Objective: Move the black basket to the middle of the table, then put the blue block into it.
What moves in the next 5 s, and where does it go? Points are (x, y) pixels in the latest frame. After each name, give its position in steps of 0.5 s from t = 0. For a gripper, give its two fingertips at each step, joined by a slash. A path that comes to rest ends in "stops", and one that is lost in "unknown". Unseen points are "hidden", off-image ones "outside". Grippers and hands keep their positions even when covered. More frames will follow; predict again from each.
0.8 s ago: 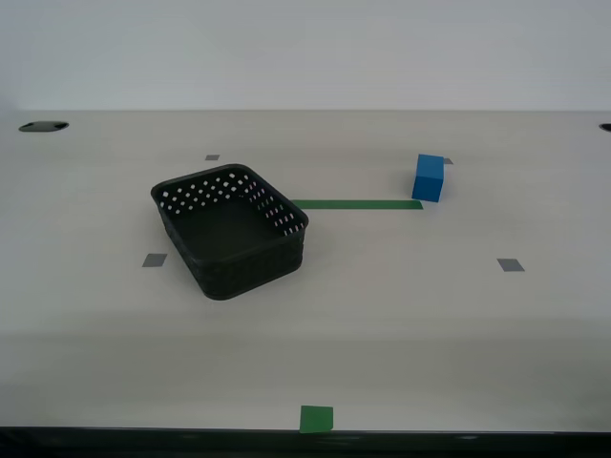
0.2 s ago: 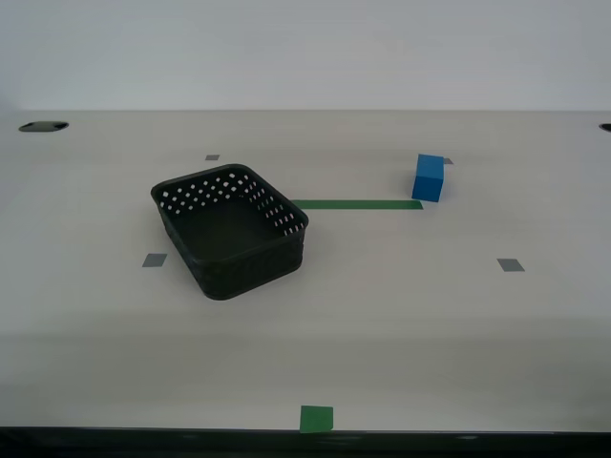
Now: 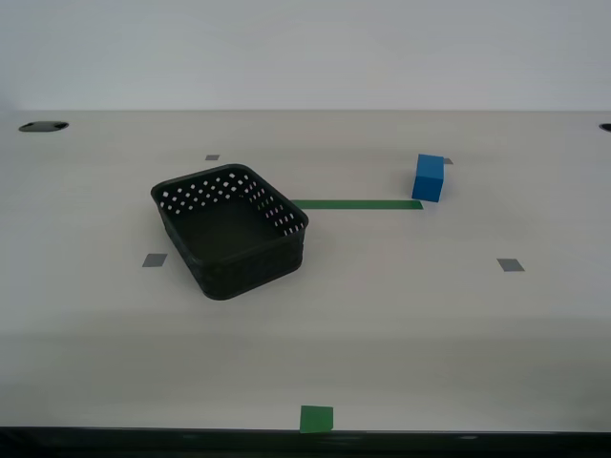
black basket: (230, 231) (230, 231) (230, 231) (230, 231) (230, 231) (230, 231) (234, 231) (253, 198) (288, 156) (310, 186) (315, 196)
left gripper: outside outside outside (52, 64)/(59, 61) (119, 155)/(132, 149) (137, 219)/(174, 205) (154, 239)/(193, 225) (195, 193)/(202, 190) (233, 146)/(240, 144) (263, 155)/(279, 151) (254, 97)/(276, 92)

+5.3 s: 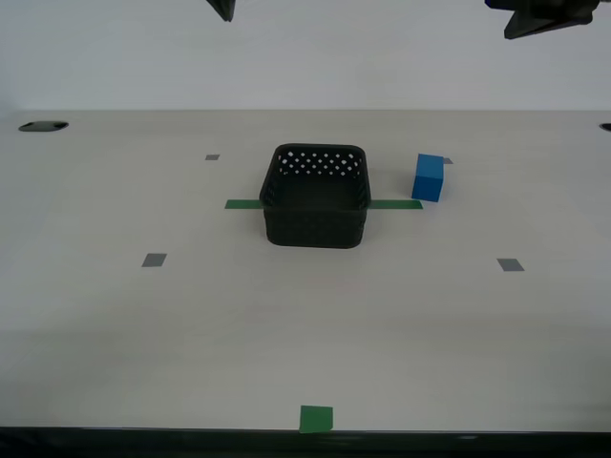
blue block: (429, 177) (429, 177) (429, 176) (432, 168) (385, 102) (350, 86) (323, 99) (312, 176) (309, 191) stops
left gripper: (226, 21)/(231, 21) (203, 65)/(208, 65) (185, 100)/(190, 100) (192, 98)/(196, 98) (178, 90)/(183, 91) (149, 89)/(154, 89) (122, 90)/(128, 90) (113, 95)/(131, 97) (98, 100)/(140, 104) stops
right gripper: (504, 34)/(507, 39) (453, 107)/(477, 113) (413, 167)/(452, 174) (415, 173)/(450, 174) (366, 110)/(407, 115) (331, 95)/(375, 100) (306, 95)/(351, 101) (297, 92)/(346, 107) stops

